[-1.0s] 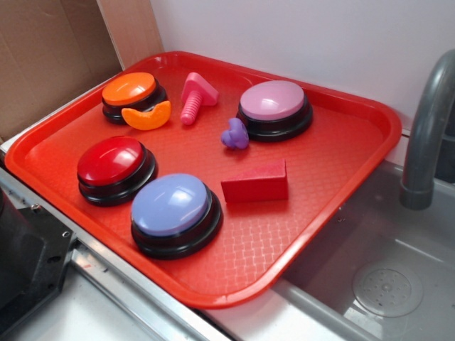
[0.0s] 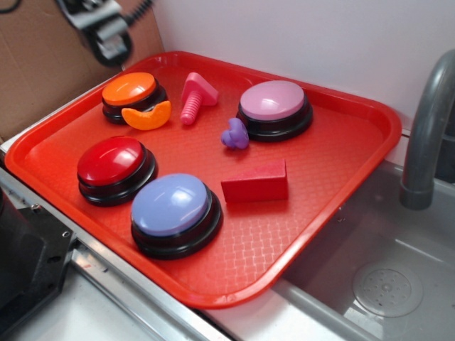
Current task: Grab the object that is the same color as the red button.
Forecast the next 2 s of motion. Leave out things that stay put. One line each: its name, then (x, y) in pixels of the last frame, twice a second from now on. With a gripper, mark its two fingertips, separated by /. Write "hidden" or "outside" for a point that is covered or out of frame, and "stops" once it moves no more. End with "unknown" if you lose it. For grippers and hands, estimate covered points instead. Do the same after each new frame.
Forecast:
red wedge block: (258, 183) (258, 183) (258, 183) (258, 182) (255, 171)
robot's right gripper: (95, 32)/(120, 57) (203, 104)/(225, 137) (238, 159)/(260, 194) (247, 183)/(266, 217) (250, 185)/(261, 204)

